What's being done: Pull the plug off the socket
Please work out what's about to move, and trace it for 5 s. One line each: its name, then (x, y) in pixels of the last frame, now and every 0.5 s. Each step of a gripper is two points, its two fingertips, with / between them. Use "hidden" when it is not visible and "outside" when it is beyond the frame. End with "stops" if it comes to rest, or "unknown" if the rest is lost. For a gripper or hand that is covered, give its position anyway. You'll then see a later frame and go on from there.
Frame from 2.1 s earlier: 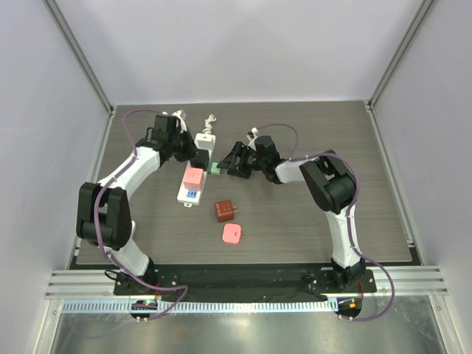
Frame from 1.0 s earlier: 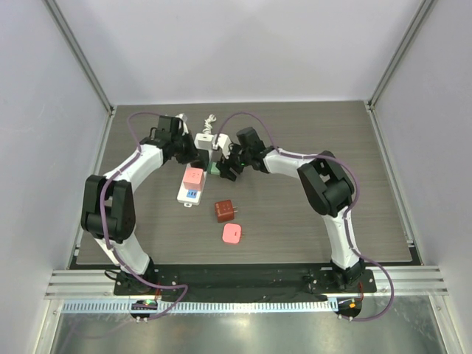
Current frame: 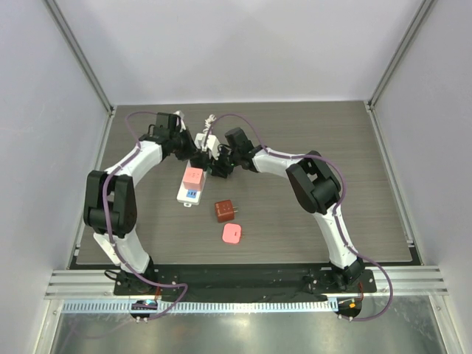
robot's left gripper: (201, 155)/(201, 155) (200, 153)/(200, 153) (202, 152)/(202, 152) (202, 149)/(202, 149) (202, 148)/(202, 148) (190, 155)/(202, 151) (178, 159)/(193, 152) (168, 159)/(180, 152) (166, 162)/(174, 155) (169, 169)/(174, 164) (179, 176)/(183, 173)
robot's right gripper: (212, 174)/(215, 165) (214, 174)/(217, 164) (216, 173)/(219, 163) (222, 175)/(225, 166) (233, 178)/(239, 170) (231, 190)/(239, 182) (229, 193)/(238, 186) (228, 191)/(245, 181) (216, 153)/(226, 152) (221, 161)/(223, 161) (208, 157)/(211, 157)

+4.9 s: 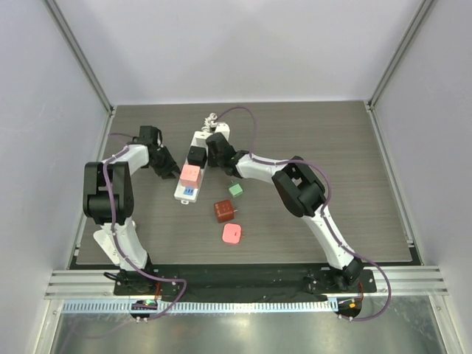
pink cube plug: (190, 176) (201, 173) (201, 173) (191, 178) (192, 178) (193, 177) (194, 176) (194, 176) (195, 175) (196, 174) (200, 172)
white charger plug: (202, 139) (187, 138) (187, 138) (188, 139) (188, 139) (188, 139) (188, 139) (188, 139) (190, 137) stops
robot's left gripper: (177, 176)/(181, 173) (179, 180)/(183, 177) (182, 172)/(186, 169) (185, 171)/(186, 170) (185, 172)/(185, 171) (188, 171)/(188, 171) (189, 171)/(189, 171) (189, 171)/(189, 171) (189, 170)/(189, 170) (190, 168)/(190, 168) (192, 168)/(192, 168)
robot's right gripper: (210, 158)/(212, 157) (203, 155)/(209, 154) (214, 161)/(232, 158) (204, 176)/(223, 168) (203, 172)/(224, 164) (190, 179)/(213, 169) (183, 182)/(206, 172) (187, 185)/(206, 177) (189, 182)/(205, 175) (190, 179)/(206, 173) (194, 177)/(210, 171)

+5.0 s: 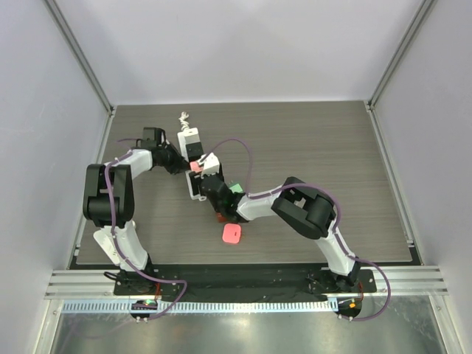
pink cube plug: (200, 172) (204, 171) (198, 170) (201, 158) (240, 144) (239, 155) (235, 162) stops
robot's left gripper: (192, 168)/(192, 168) (195, 167)/(195, 167) (194, 168)/(194, 168) (193, 167)/(193, 167) (193, 166)/(193, 166) (193, 166)/(193, 166) (193, 166)/(193, 166) (193, 166)/(193, 166) (193, 166)/(193, 166) (187, 167)/(187, 167) (171, 159)/(171, 159)
robot's right gripper: (194, 177)/(210, 171) (199, 176)/(214, 170) (194, 178)/(209, 170) (191, 167)/(207, 160) (235, 148)/(249, 149) (234, 158)/(247, 161) (230, 165)/(241, 169) (228, 164)/(241, 169) (227, 163)/(245, 167) (226, 152)/(249, 153) (201, 133)/(227, 126)

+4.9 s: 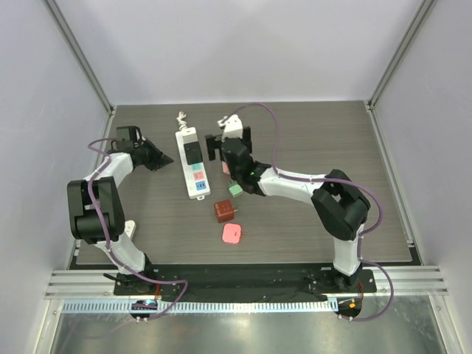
robot's left gripper: (173, 160)/(173, 160) (172, 142)/(172, 142) (181, 154)/(181, 154) (182, 156)/(182, 156) stops
robot's right gripper: (213, 142)/(238, 137) (179, 120)/(204, 112) (176, 142)/(199, 135) (181, 154)/(202, 147) (182, 154)/(200, 147) (183, 153)/(200, 148) (182, 153)/(199, 147) (184, 159)/(200, 153) (184, 157)/(201, 151) stops

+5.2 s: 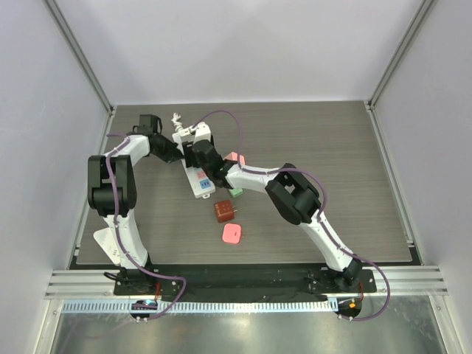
black cube plug: (194, 152) (195, 153) (199, 153) (196, 154) (199, 145) (229, 128) (230, 136) (230, 138) (230, 141) stops
robot's right gripper: (186, 155)/(201, 150) (187, 157)/(202, 152) (192, 156)/(207, 151) (189, 157)/(204, 151) (189, 145)/(205, 141) (226, 127)/(240, 128) (225, 136)/(237, 139) (225, 138)/(236, 143) (223, 137)/(239, 142) (230, 135)/(250, 138) (209, 118)/(232, 117)

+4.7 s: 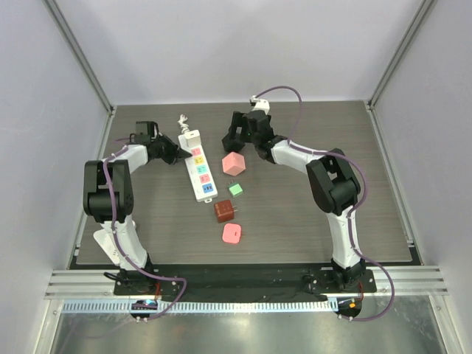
robot's right gripper: (230, 130)/(251, 131) (186, 115)/(209, 112) (181, 128)/(200, 123) (181, 130)/(198, 125) (183, 137)/(199, 133) (184, 137)/(198, 133) (183, 140)/(199, 135) (185, 140)/(198, 136) (184, 139)/(197, 136) (185, 136)/(199, 134) (187, 135)/(201, 132)

